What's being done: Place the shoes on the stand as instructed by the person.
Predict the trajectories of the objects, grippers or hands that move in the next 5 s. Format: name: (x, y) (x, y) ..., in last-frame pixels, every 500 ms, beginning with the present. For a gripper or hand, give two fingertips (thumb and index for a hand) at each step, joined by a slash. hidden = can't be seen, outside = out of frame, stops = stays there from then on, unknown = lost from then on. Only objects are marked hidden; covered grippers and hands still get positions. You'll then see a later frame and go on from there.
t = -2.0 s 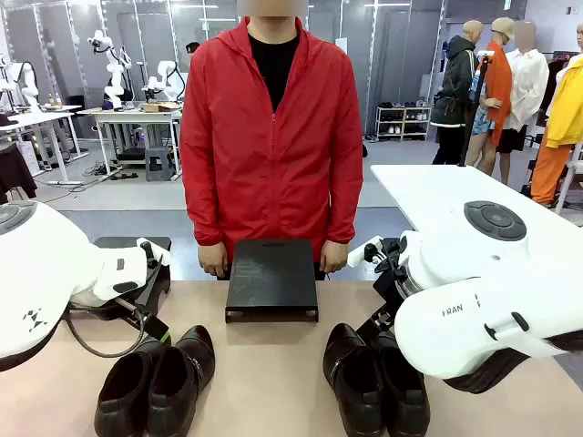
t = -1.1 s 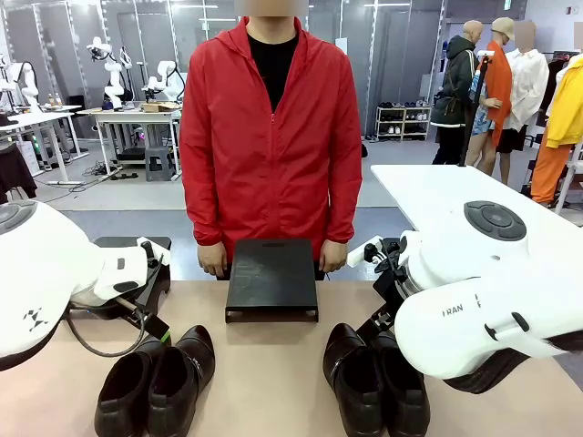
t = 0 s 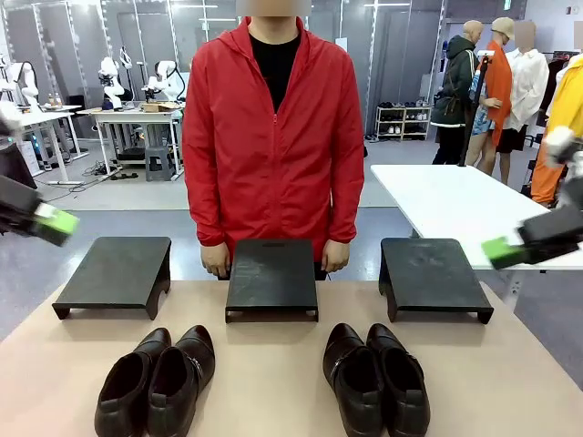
hand on the left: (228, 269)/(223, 276) (231, 269)/(227, 276) (235, 262)/(230, 269) (241, 256)/(234, 262) (212, 204)/(203, 210) (164, 158)/(148, 166) (164, 208)/(139, 220) (168, 219)/(141, 230) (167, 216)/(138, 226) (173, 211)/(143, 221) (179, 206)/(147, 215)
hand on the right: (323, 268)/(328, 272) (326, 268)/(332, 272) (337, 264)/(343, 269) (339, 267)/(344, 272) (331, 273)/(336, 278) (319, 276)/(324, 281) (314, 271)/(318, 277) (314, 268)/(318, 273) (314, 267)/(318, 273) (320, 266)/(325, 272) (335, 265)/(341, 271)
robot's left gripper: (67, 228)/(62, 239) outside outside outside outside outside outside outside outside outside outside
robot's right gripper: (496, 267)/(489, 253) outside outside stops

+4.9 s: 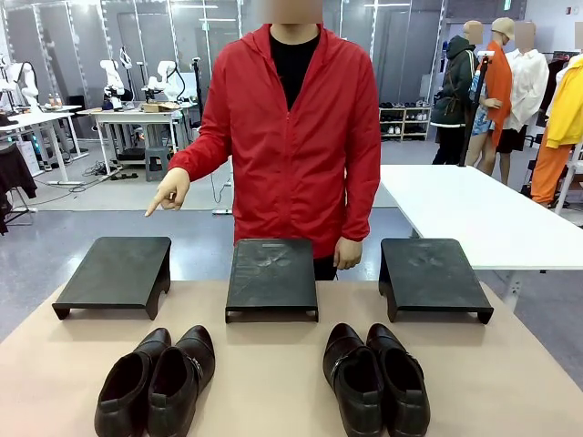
pair of black leather shoes: (155, 383) (155, 383) (155, 383) (155, 383) (155, 383) (155, 383) (155, 383) (144, 375) (87, 329) (54, 295) (55, 290)
hand on the left: (178, 207)/(146, 216) (185, 204)/(153, 214) (182, 205)/(150, 215) (179, 206)/(148, 216) (178, 207)/(148, 218) (175, 208)/(145, 220) (171, 208)/(141, 223) (167, 209)/(137, 224) (165, 209)/(135, 223) (165, 205)/(133, 218) (165, 203)/(133, 215)
hand on the right: (334, 264)/(340, 269) (340, 270)/(345, 276) (336, 271)/(342, 276) (332, 271)/(338, 277) (324, 270)/(330, 276) (321, 270)/(327, 275) (319, 269)/(325, 274) (316, 269)/(321, 275) stops
robot's left gripper: outside (77, 303)/(30, 314) (136, 341)/(82, 338) (155, 355)/(102, 358) (173, 376)/(121, 382) (161, 401)/(142, 405) (150, 398)/(150, 398) (148, 388)/(143, 389) (77, 338)/(73, 338) (34, 296)/(29, 296) (38, 305)/(33, 305)

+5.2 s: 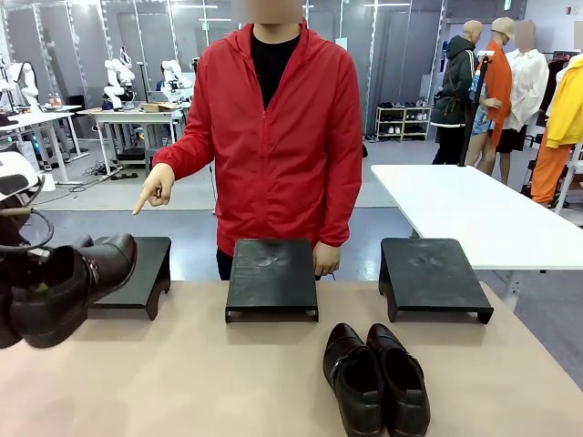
pair of black leather shoes: (56, 289) (63, 256) (81, 249) (103, 249) (112, 252) (113, 257) stops
hand on the left: (165, 202)/(133, 214) (164, 198)/(132, 209) (163, 195)/(131, 206) (162, 192)/(131, 203) (164, 191)/(132, 203) (166, 192)/(135, 204) (174, 197)/(146, 209) (208, 221)/(191, 231) (242, 246)/(236, 252) (230, 253)/(226, 259) (240, 252)/(233, 259)
hand on the right: (313, 269)/(318, 275) (313, 269)/(317, 276) (312, 270)/(317, 277) (312, 272)/(317, 278) (313, 272)/(318, 278) (314, 270)/(319, 277) (315, 269)/(320, 276) (317, 268)/(322, 274) (319, 267)/(324, 272) (333, 266)/(339, 271) (344, 265)/(349, 270)
robot's left gripper: (40, 289)/(36, 289) (53, 255)/(49, 255) (80, 249)/(77, 249) (103, 257)/(100, 257) (108, 258)/(105, 258) (111, 261)/(105, 262) (121, 259)/(95, 259) (124, 252)/(91, 252) (119, 254)/(84, 254) stops

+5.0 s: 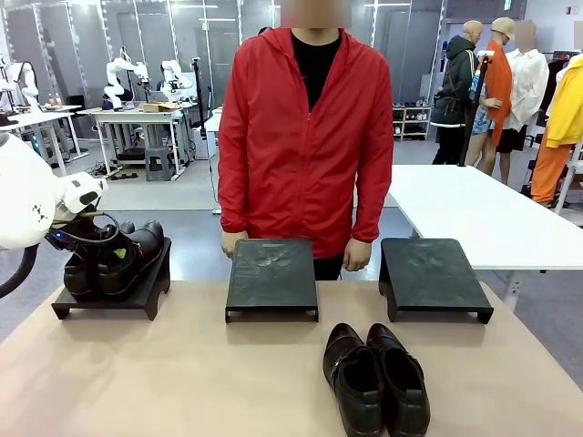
hand on the left: (240, 252)/(233, 259) (251, 252)/(244, 259) (247, 259)/(240, 266) (233, 270)/(226, 277) (220, 281)/(213, 289) (211, 282)/(204, 290) (202, 282)/(196, 290) (207, 280)/(201, 288) (213, 278)/(207, 286) (219, 276)/(213, 283) (226, 275)/(220, 280)
hand on the right: (344, 265)/(349, 270) (344, 262)/(350, 267) (345, 253)/(350, 259) (345, 240)/(351, 248) (345, 227)/(352, 237) (353, 215)/(368, 229) (360, 204)/(385, 221) (361, 201)/(386, 220) (362, 198)/(387, 218) (365, 197)/(390, 218) (369, 196)/(393, 218)
robot's left gripper: (121, 253)/(85, 252) (70, 227)/(36, 236) outside outside outside outside outside stops
robot's right gripper: outside outside outside outside outside outside outside outside outside (579, 293)/(550, 263) (471, 313)/(423, 299)

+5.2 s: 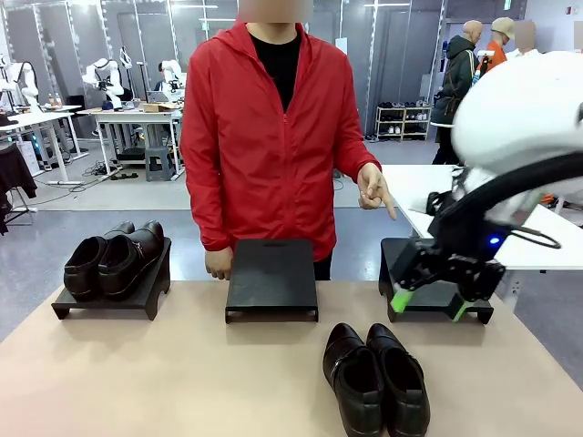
pair of black leather shoes: (377, 381) (377, 381) (377, 381) (377, 381) (377, 381) (377, 381) (384, 368) (430, 310) (463, 286) (484, 275) (478, 258)
hand on the right: (370, 196)/(394, 218) (371, 194)/(395, 217) (372, 193)/(395, 215) (373, 192)/(396, 213) (373, 191)/(396, 212) (373, 190)/(397, 211) (373, 190)/(397, 211) (371, 185)/(397, 207) stops
robot's right gripper: (449, 318)/(398, 308) (420, 342)/(368, 336) (413, 364)/(362, 363) (406, 385)/(356, 386) (389, 398)/(370, 399) (382, 398)/(376, 399) (384, 386)/(380, 386) (438, 323)/(433, 323) (494, 283)/(489, 283) (494, 290)/(489, 290) (488, 274)/(483, 275)

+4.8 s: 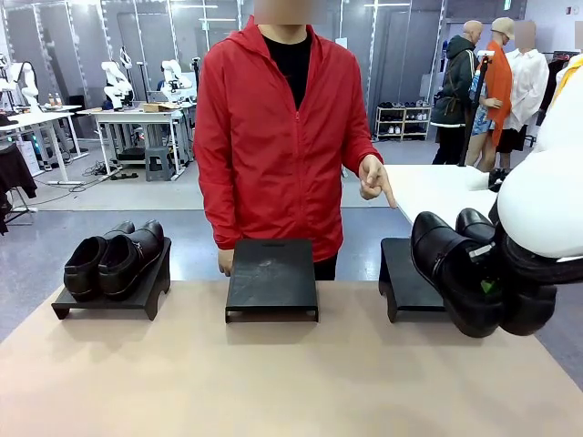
pair of black leather shoes: (484, 273) (469, 248) (453, 239) (439, 245) (430, 253) (429, 256) (427, 259) stops
hand on the left: (237, 271)/(230, 277) (236, 271)/(230, 277) (235, 271)/(229, 277) (235, 271)/(229, 277) (237, 270)/(231, 276) (240, 268)/(234, 274) (243, 266)/(237, 272) (247, 261)/(240, 267) (244, 257)/(237, 263) (232, 259)/(226, 265) (218, 260)/(212, 267)
hand on the right: (369, 184)/(395, 208) (368, 183)/(394, 207) (366, 182)/(392, 206) (366, 182)/(393, 205) (368, 183)/(393, 203) (370, 186)/(388, 202) (371, 190)/(383, 201) (361, 229)/(371, 236) (357, 264)/(368, 268) (344, 263)/(353, 268) (319, 261)/(325, 268)
robot's right gripper: (493, 289)/(488, 290) (478, 257)/(474, 257) (460, 252)/(457, 252) (447, 254)/(443, 254) (435, 265)/(432, 265) (434, 266)/(430, 266) (434, 270)/(430, 270) (444, 264)/(419, 263) (450, 262)/(415, 261) stops

